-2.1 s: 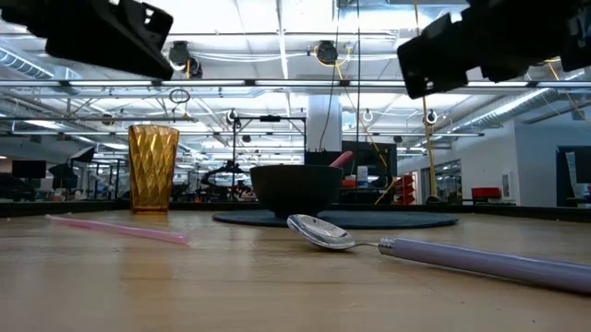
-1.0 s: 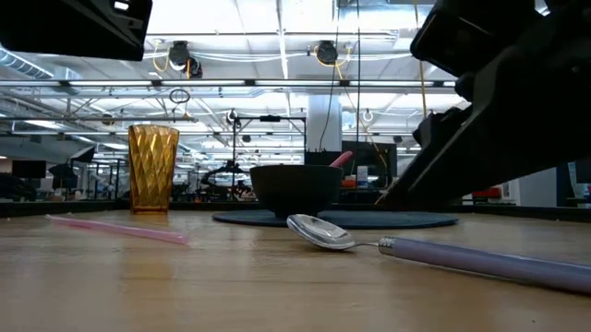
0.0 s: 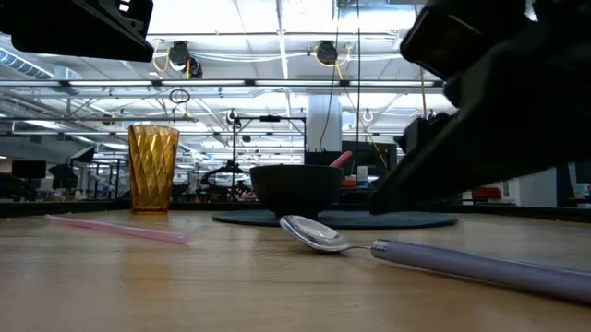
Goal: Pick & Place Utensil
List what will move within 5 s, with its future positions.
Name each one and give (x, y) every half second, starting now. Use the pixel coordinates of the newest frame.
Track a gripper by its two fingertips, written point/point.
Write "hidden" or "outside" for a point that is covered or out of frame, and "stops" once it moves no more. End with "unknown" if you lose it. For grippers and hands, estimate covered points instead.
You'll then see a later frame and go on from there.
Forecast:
metal spoon with purple handle: (438, 255) (434, 257) (450, 251) (481, 240) (484, 238) (481, 238) (477, 238) (469, 237) (464, 232) (459, 226) (454, 220)
robot's right gripper: (398, 163)/(379, 179) (374, 208)/(360, 214) (444, 257)/(422, 251) (481, 218)/(472, 216) (477, 216)/(451, 213) (452, 203)/(430, 207) (459, 224)/(443, 225) (436, 224)/(432, 223) (442, 227)/(440, 227) (440, 223)/(437, 222) (436, 204)/(434, 203)

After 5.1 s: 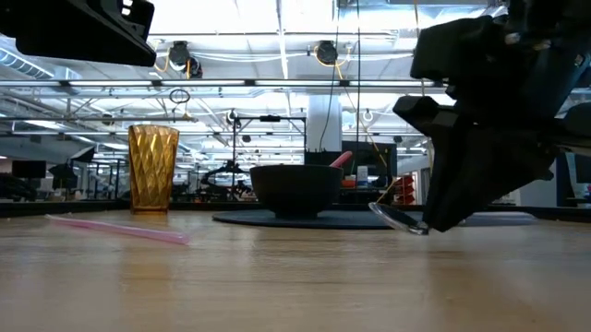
metal spoon with purple handle: (453, 219) (436, 189) (420, 159) (403, 129) (381, 93) (363, 100) (348, 118) (337, 128) (331, 137) (334, 148) (330, 157)
robot's left gripper: (150, 56)/(146, 56) (150, 56)/(146, 56) (149, 60)/(144, 60) (149, 60)/(144, 60) (148, 60)/(144, 60) (149, 60)/(144, 60) (166, 62)/(162, 62) (177, 63)/(174, 62) (180, 58)/(177, 57) (183, 57)/(180, 56) (180, 63)/(177, 63)
robot's right gripper: (433, 199)/(430, 198) (424, 188)/(422, 187) (399, 138)/(398, 135) (387, 116)/(386, 114) (369, 80)/(368, 79) (356, 95)/(355, 94) (349, 115)/(349, 113) (330, 121)/(329, 119) (326, 133)/(325, 132) (330, 150)/(329, 150) (322, 159)/(321, 158)

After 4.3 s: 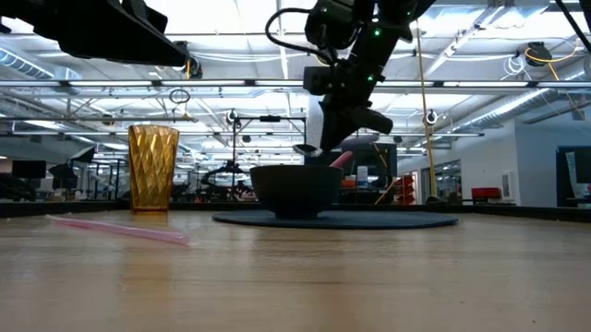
metal spoon with purple handle: (335, 144) (331, 153) (327, 163) (324, 170) (323, 175) (321, 179) stops
robot's left gripper: (182, 57)/(179, 56) (180, 63)/(177, 62) (180, 63)/(177, 63) (180, 63)/(177, 63) (180, 63)/(177, 63) (193, 67)/(192, 67) (197, 76)/(196, 77) (170, 71)/(170, 72) (162, 92)/(164, 94) (156, 121)/(157, 127) (156, 142)/(157, 145)
robot's right gripper: (333, 140)/(332, 140) (323, 159)/(323, 158) (321, 159)/(320, 158) (322, 159)/(320, 157) (318, 156)/(315, 152) (327, 86)/(324, 85) (394, 40)/(388, 43) (446, 35)/(436, 39) (453, 23)/(443, 28) stops

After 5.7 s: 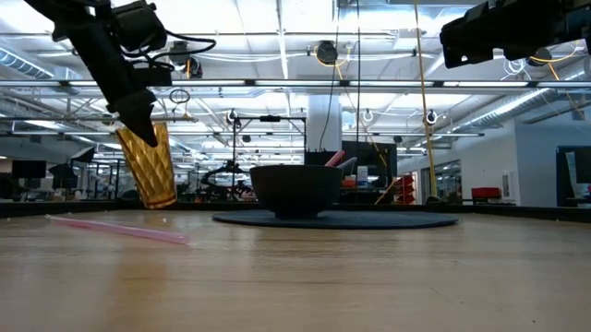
amber faceted tumbler: (151, 165) (161, 144) (177, 99) (222, 84) (274, 76) (299, 98) (311, 117) (315, 122) (319, 126) (326, 132) (326, 132)
robot's left gripper: (156, 145)/(156, 145) (165, 121)/(165, 121) (169, 68)/(168, 68) (181, 39)/(179, 37) (235, 22)/(231, 18) (272, 45)/(267, 41) (278, 52)/(270, 47) (287, 46)/(280, 41) (301, 48)/(284, 37) outside (234, 4)/outside
robot's right gripper: (454, 23)/(443, 28) (453, 23)/(443, 29) (454, 25)/(443, 30) (453, 23)/(442, 28) (453, 23)/(442, 29) (454, 26)/(443, 31) (454, 27)/(443, 32) (454, 27)/(443, 32) (455, 31)/(445, 36) (450, 25)/(439, 30) outside

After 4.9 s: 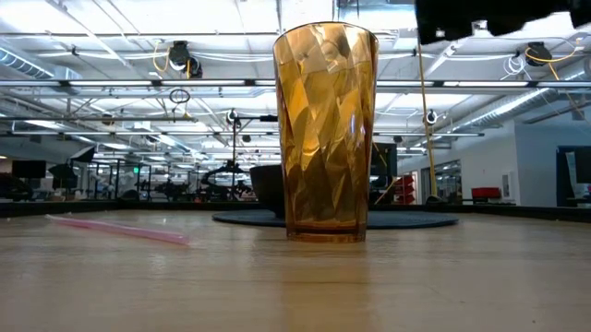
amber faceted tumbler: (326, 132) (326, 132) (326, 132) (327, 132) (331, 133) (335, 134) (352, 130) (384, 119) (395, 125) (398, 152) (395, 158)
robot's left gripper: outside (182, 31)/(167, 25) (162, 41)/(145, 34) (164, 34)/(148, 27) (165, 34)/(148, 26) (165, 34)/(148, 26) (164, 34)/(148, 26) (164, 34)/(148, 26) (164, 33)/(148, 25) (165, 31)/(149, 23) (178, 13)/(163, 5)
robot's right gripper: outside/(423, 3) outside (350, 1)/(328, 22) (363, 34)/(345, 51) (367, 47)/(357, 55) (363, 50)/(361, 51) (378, 40)/(377, 41) (401, 52)/(401, 52) (403, 71)/(403, 71) (397, 104)/(396, 104) (395, 110)/(395, 110)

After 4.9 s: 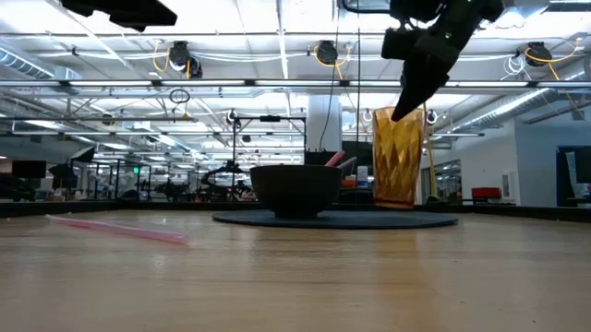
amber faceted tumbler: (397, 157) (389, 164) (386, 167) stops
robot's left gripper: (174, 18)/(159, 10) (183, 14)/(169, 6) (182, 14)/(168, 6) (182, 15)/(168, 6) (180, 15)/(165, 7) (179, 19)/(163, 11) (156, 82)/(134, 77) (118, 179)/(95, 183) (108, 201)/(89, 204) (103, 224)/(82, 229) (96, 226)/(94, 227)
robot's right gripper: (398, 110)/(398, 110) (388, 121)/(388, 122) (388, 121)/(387, 121) (387, 120)/(387, 123) (383, 109)/(383, 112) (385, 85)/(384, 88) (392, 25)/(388, 32) outside outside outside outside

